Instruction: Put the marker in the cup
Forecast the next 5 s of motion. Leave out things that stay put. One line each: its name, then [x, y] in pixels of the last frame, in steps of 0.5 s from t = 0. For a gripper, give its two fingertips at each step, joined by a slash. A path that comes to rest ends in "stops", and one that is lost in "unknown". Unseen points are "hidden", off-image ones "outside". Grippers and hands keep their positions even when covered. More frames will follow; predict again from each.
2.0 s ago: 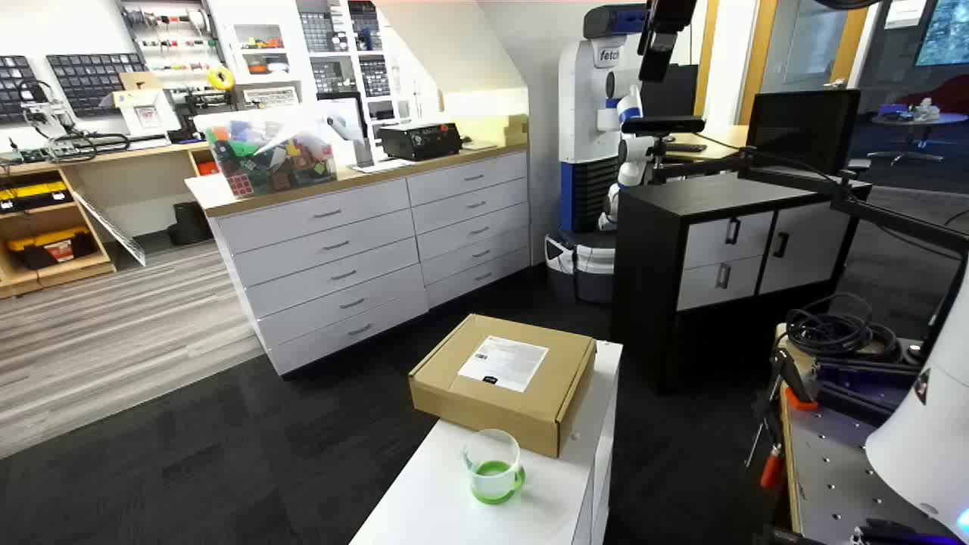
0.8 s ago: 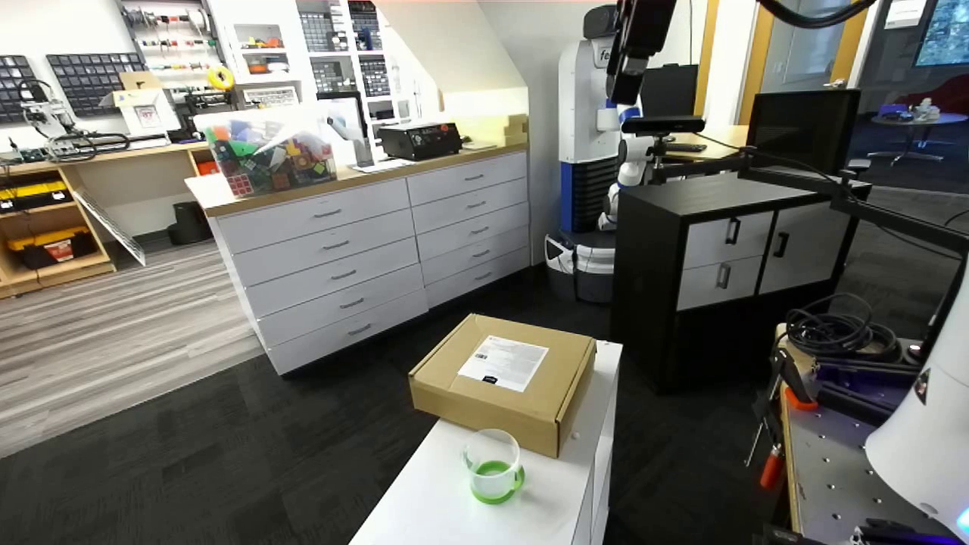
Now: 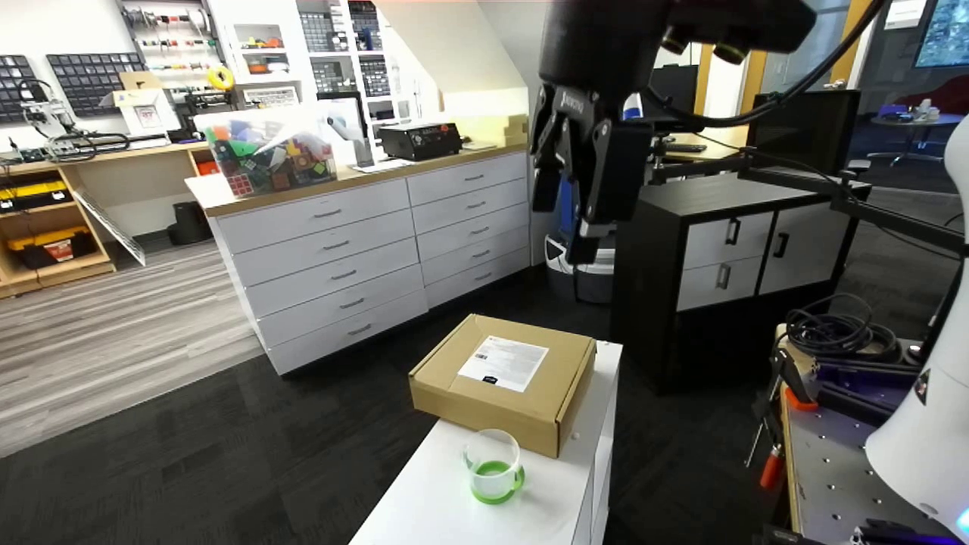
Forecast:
gripper: [539, 211]/[573, 257] [516, 318]/[574, 382] [502, 389]/[561, 456] [505, 437]/[560, 503] [501, 439]/[556, 505] [500, 444]/[560, 508] [500, 484]/outside [485, 497]/outside [479, 542]/outside outside outside

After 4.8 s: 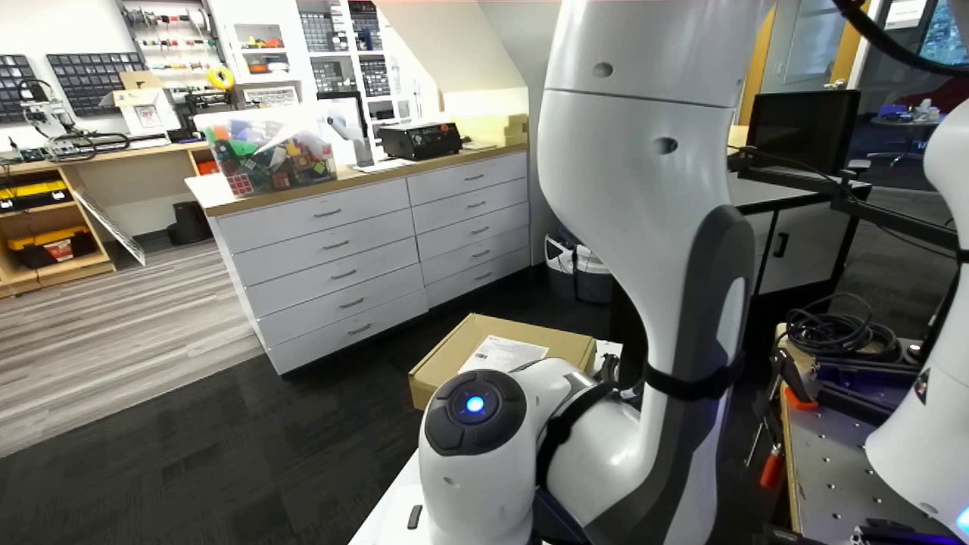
marker with blue cap: hidden hidden hidden hidden hidden hidden hidden hidden [464, 482] [481, 451] [499, 419]
gripper: outside outside outside outside outside outside outside [464, 516]/[468, 530] [484, 475]/[489, 489] [503, 447]/[507, 460] [510, 407]/[515, 418]

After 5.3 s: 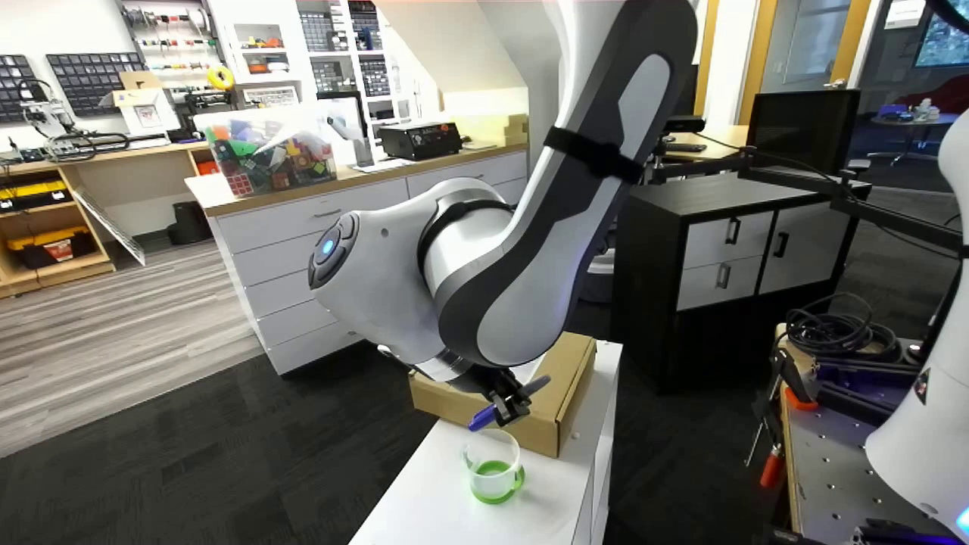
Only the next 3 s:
marker with blue cap: [509, 403] [531, 415] hidden hidden hidden hidden hidden
gripper: [518, 394]/[523, 404] [540, 404]/[545, 414] [534, 412]/[541, 422] [513, 405]/[520, 413] [501, 416]/[510, 423] [506, 409]/[519, 417] [494, 402]/[528, 423]

